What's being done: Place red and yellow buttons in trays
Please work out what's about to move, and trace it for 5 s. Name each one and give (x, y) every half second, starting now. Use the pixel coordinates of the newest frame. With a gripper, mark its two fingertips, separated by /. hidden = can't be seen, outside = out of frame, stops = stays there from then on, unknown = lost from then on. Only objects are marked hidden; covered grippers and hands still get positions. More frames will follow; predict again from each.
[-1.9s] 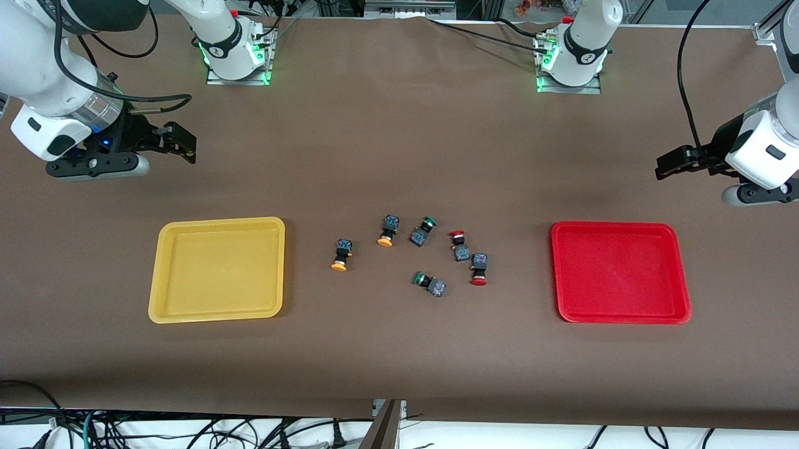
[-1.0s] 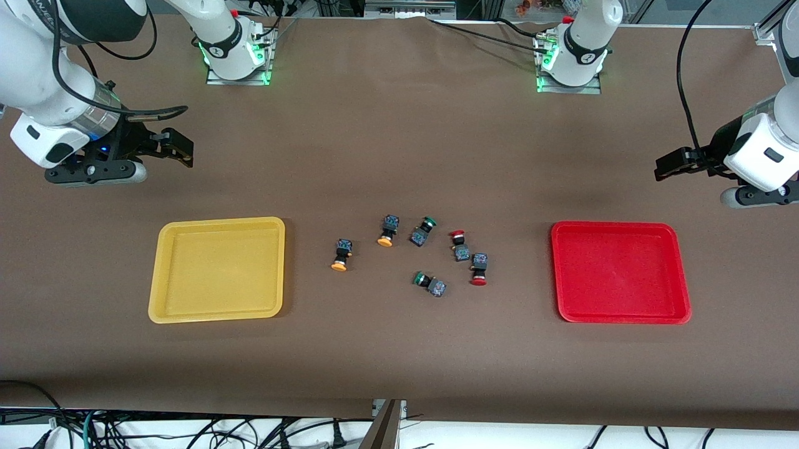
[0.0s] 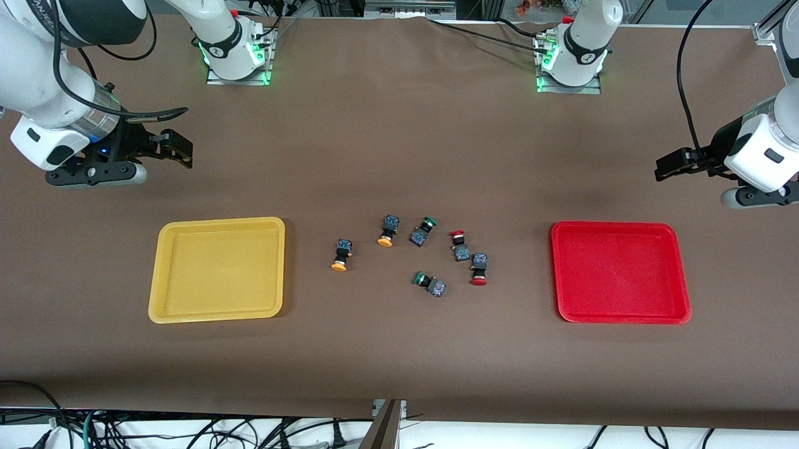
yellow push button: (342, 254) (342, 254) (342, 254) (342, 254) (342, 254) (342, 254) (341, 254) (333, 254) (240, 266) (225, 269) (223, 269)
robot's left gripper: (657, 176)/(705, 171) (657, 176)/(705, 171) (657, 176)/(705, 172) (656, 177)/(704, 173) (658, 179)/(706, 174) (657, 183)/(704, 178) (641, 211)/(686, 207) (590, 249)/(632, 250) (534, 272)/(573, 272) (474, 273)/(509, 274) (471, 276)/(505, 276)
robot's right gripper: (141, 168)/(188, 164) (142, 169)/(189, 165) (144, 170)/(190, 165) (162, 177)/(207, 171) (283, 237)/(318, 238) (324, 249)/(356, 253) (334, 247)/(361, 251) (328, 252)/(342, 255) (223, 262)/(239, 260) (214, 266)/(245, 264) (270, 252)/(304, 254)

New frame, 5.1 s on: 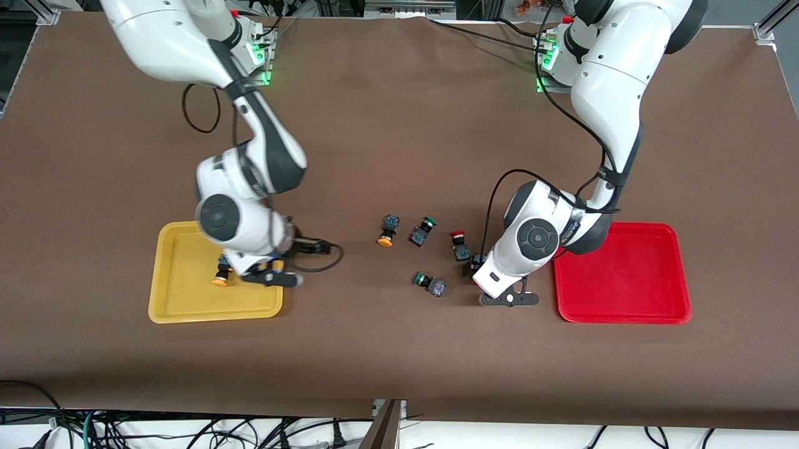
yellow push button: (388, 231) (388, 231) (388, 231) (388, 230) (377, 232) (317, 244) (256, 257) (245, 260) stops
red push button: (478, 268) (478, 268) hidden hidden (594, 274) (617, 267) (640, 260) stops
robot's left gripper: (471, 275)/(505, 275) (471, 270)/(503, 270) (473, 265)/(496, 265) (493, 268)/(508, 268) (595, 272)/(611, 275) (638, 262)/(652, 264) (632, 255)/(646, 258) (628, 261)/(653, 265) (531, 267)/(565, 269) (447, 250)/(479, 247) (445, 248)/(476, 244)
robot's right gripper: (287, 247)/(321, 251) (371, 229)/(401, 238) (372, 228)/(401, 237) (374, 223)/(397, 231) (378, 223)/(394, 229) (304, 242)/(319, 242) (234, 256)/(250, 254) (240, 254)/(261, 252) (227, 246)/(264, 244) (149, 178)/(195, 174) (121, 175)/(166, 173)

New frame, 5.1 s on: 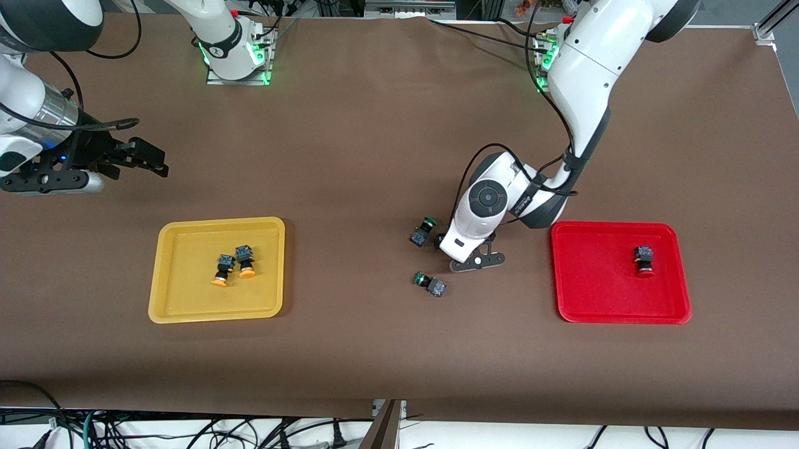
red push button: hidden hidden hidden (598, 272) (587, 264) stops
robot's left gripper: (443, 248)/(474, 243) (450, 250)/(462, 248) (518, 270)/(530, 269) (590, 266)/(602, 268) (580, 256)/(591, 259) (587, 263)/(617, 270) (612, 254)/(654, 263) (646, 203)/(696, 206) (660, 177)/(710, 176) (635, 159)/(684, 159) (638, 166)/(687, 165)
robot's right gripper: (119, 175)/(164, 173) (106, 173)/(153, 171) (101, 164)/(149, 162) (103, 168)/(152, 166) (104, 171)/(152, 169) (105, 171)/(153, 169) (109, 172)/(157, 171) (108, 172)/(156, 171) (86, 181)/(137, 181) (91, 182)/(142, 182) (98, 177)/(149, 177)

